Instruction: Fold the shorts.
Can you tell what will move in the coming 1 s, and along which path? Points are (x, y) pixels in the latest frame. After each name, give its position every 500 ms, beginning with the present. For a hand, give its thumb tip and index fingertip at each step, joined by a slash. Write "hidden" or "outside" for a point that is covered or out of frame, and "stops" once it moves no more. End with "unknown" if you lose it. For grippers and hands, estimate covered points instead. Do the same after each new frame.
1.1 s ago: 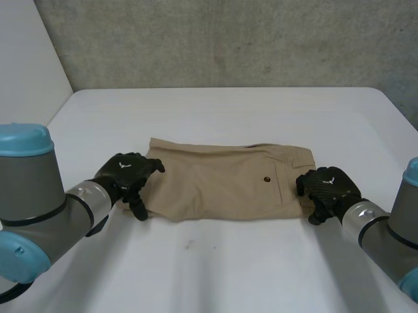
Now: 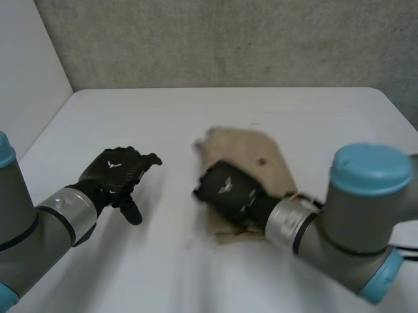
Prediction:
khaki shorts: (247, 185) (240, 200) (245, 202)
left black-gloved robot hand: (137, 222)/(161, 163) (208, 191)/(224, 131) (208, 221)/(214, 166)
right black-gloved robot hand: (230, 228)/(194, 193) (260, 195)/(236, 137) (281, 207)/(259, 154)

